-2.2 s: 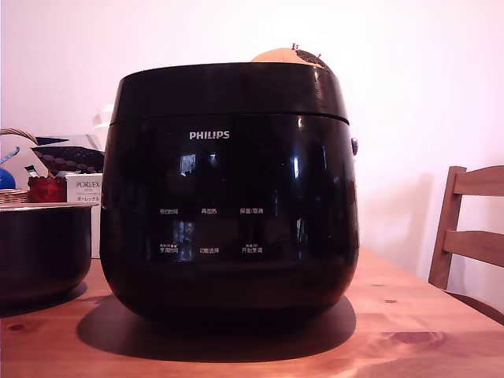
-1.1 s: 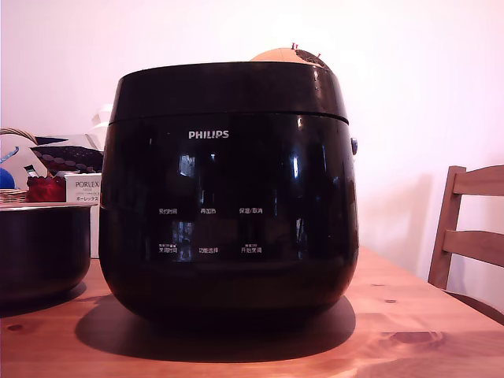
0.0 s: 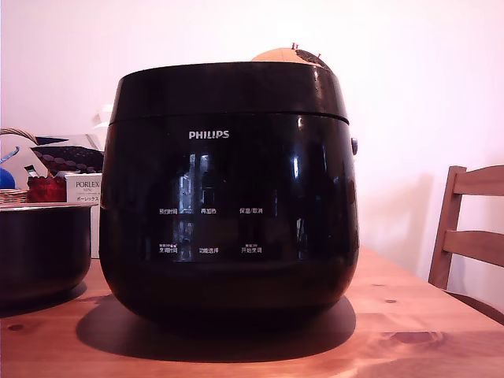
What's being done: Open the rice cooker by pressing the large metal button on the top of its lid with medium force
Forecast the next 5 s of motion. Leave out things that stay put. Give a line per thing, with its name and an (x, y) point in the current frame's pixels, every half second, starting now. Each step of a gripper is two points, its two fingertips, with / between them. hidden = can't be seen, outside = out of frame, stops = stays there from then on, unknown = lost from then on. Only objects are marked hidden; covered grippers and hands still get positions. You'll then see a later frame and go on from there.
black robot gripper: outside outside (192, 32)/(191, 28) (217, 57)/(216, 53) (230, 70)/(228, 67) (233, 73)/(231, 70) (244, 74)/(242, 71) (253, 75)/(252, 72) (230, 77)/(229, 74) (230, 63)/(228, 59) (222, 57)/(221, 53)

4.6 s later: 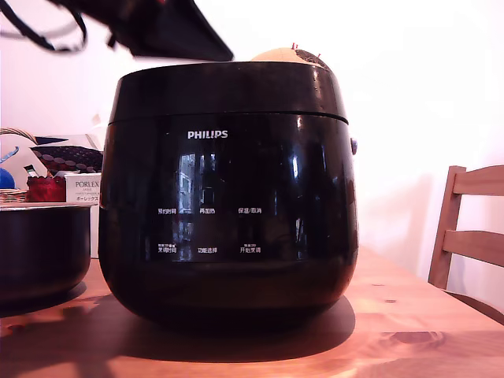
black rice cooker lid: (229, 91) (229, 91) (229, 91) (229, 91) (229, 91) (229, 91) (229, 91) (229, 89) (229, 87) (229, 81) (229, 71)
black robot gripper: (232, 58)/(230, 55) (218, 56)/(218, 52) (217, 62)/(217, 58) (223, 70)/(223, 66) (226, 74)/(225, 70) (226, 77)/(225, 73) (225, 79)/(225, 76) (230, 74)/(229, 71) (235, 69)/(233, 65) (220, 57)/(218, 54) (207, 26)/(206, 22)

